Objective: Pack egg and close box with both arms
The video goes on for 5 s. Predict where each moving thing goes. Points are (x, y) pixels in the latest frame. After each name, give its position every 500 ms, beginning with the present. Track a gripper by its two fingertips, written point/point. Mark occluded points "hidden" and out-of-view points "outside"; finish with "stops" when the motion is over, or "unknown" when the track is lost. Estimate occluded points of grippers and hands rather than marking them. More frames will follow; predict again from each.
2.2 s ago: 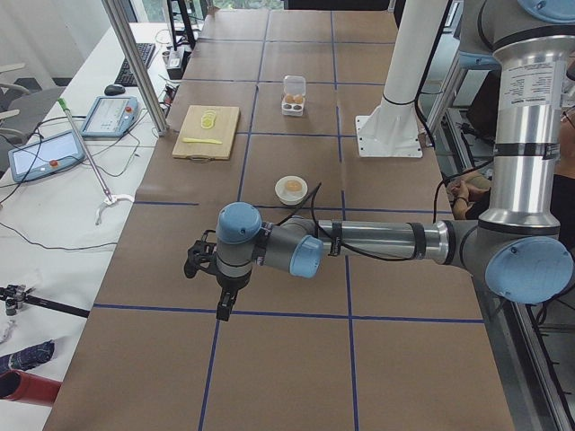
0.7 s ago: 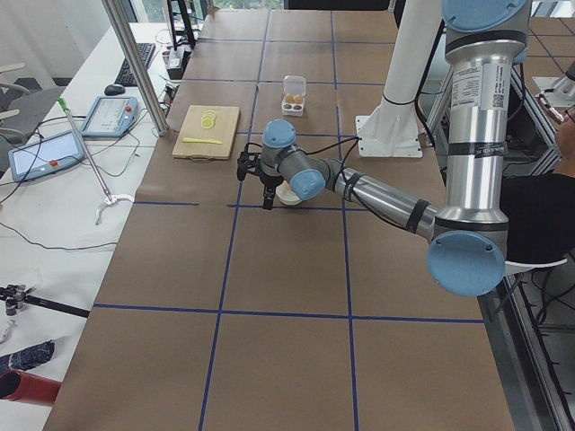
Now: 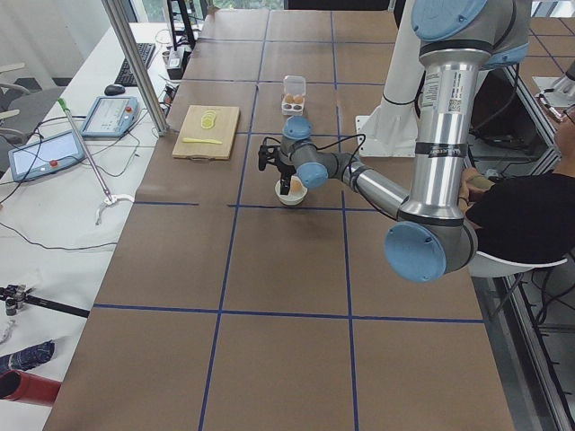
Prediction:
brown egg: (293, 186) (293, 186) (293, 186) (293, 186) (293, 186) (293, 186) (293, 186) (293, 186) (291, 179) (284, 157) (277, 135)
robot's left gripper: (283, 194)/(284, 177) (287, 195)/(288, 179) (287, 195)/(289, 180) (288, 197)/(290, 182) (290, 198)/(292, 183) (292, 198)/(294, 184) (293, 198)/(294, 186) (293, 199)/(294, 187) (293, 197)/(294, 187) (283, 182)/(284, 172) (272, 140)/(273, 129)

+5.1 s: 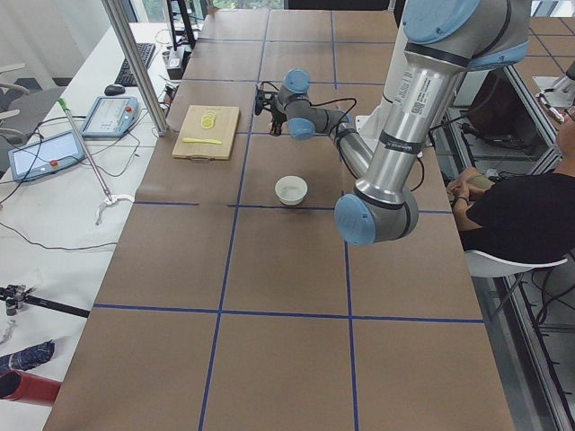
brown egg: (276, 131) (283, 116) (289, 102) (289, 103) (288, 104) hidden hidden hidden hidden hidden hidden
robot's left gripper: (273, 134)/(274, 124) (286, 113)/(288, 103) (287, 104)/(289, 95) (287, 106)/(289, 96) (287, 105)/(291, 86) (285, 110)/(288, 91) (277, 116)/(280, 97) (253, 128)/(258, 110) (229, 148)/(239, 131) (218, 164)/(231, 148) (219, 176)/(233, 160)
robot's right gripper: outside outside outside outside outside (281, 5)/outside (284, 29)/(284, 25) (293, 52)/(293, 52) (300, 76)/(300, 76) (303, 101)/(303, 101) (295, 93)/(295, 91)

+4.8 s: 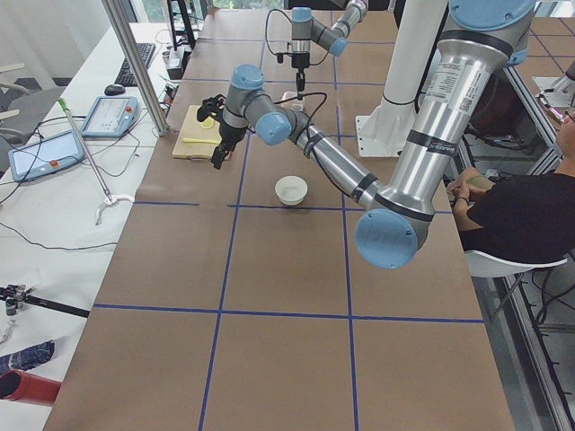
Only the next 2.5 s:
robot's left gripper: (217, 169)/(231, 152) (221, 194)/(235, 177) (218, 227)/(235, 208) (220, 258)/(237, 237) (240, 287)/(253, 260) (249, 303)/(259, 274)
robot's right gripper: (301, 99)/(301, 99) (284, 76)/(285, 72) (275, 42)/(275, 36) (277, 15)/(276, 7) (279, 5)/outside (280, 5)/outside

